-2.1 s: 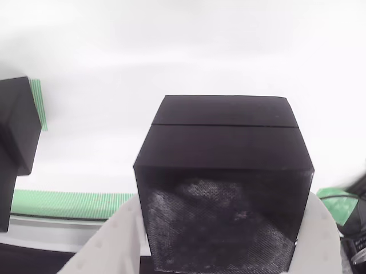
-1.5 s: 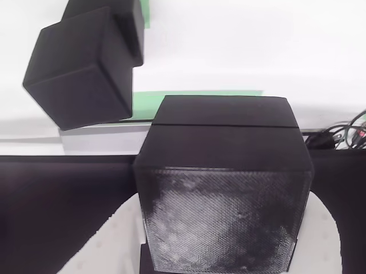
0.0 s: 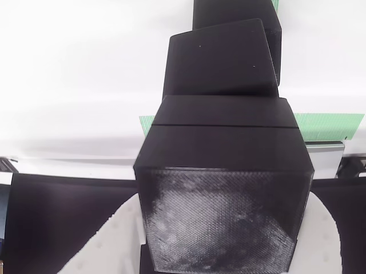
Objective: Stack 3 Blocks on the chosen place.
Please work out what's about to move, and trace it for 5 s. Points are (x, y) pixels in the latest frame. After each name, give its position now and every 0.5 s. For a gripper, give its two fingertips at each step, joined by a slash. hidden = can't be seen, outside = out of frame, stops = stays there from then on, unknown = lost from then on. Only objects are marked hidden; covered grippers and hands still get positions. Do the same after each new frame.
black cube with seam: (224, 174) (224, 165) (224, 155) (225, 167) (230, 153) (242, 142) (253, 131) (264, 120) (214, 53) (121, 7) (188, 64)
white robot gripper: (149, 193)/(306, 191) (149, 193)/(309, 192) (149, 193)/(312, 192) (149, 193)/(316, 192) (149, 193)/(317, 193) (149, 193)/(331, 195) (149, 193)/(345, 198) (149, 193)/(359, 200) (149, 193)/(307, 197) (149, 193)/(221, 191) (149, 193)/(186, 193)

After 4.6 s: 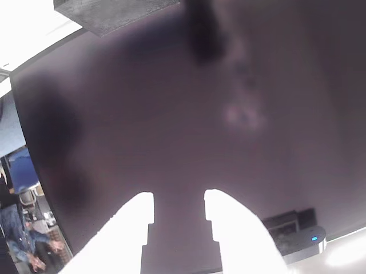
black cube with seam: (109, 1) (203, 75) (309, 161) (345, 224) (342, 256) (343, 269) (337, 272) (333, 270) (331, 267) (325, 269) (306, 272)
white robot gripper: (149, 193)/(209, 190) (149, 193)/(185, 194) (149, 194)/(180, 195) stops

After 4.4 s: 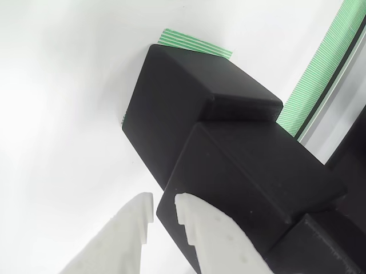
black cube with seam: (328, 268) (308, 272) (255, 272) (265, 241) (290, 207) (316, 174) (286, 160) (282, 153) (282, 152) (283, 153) (284, 154)

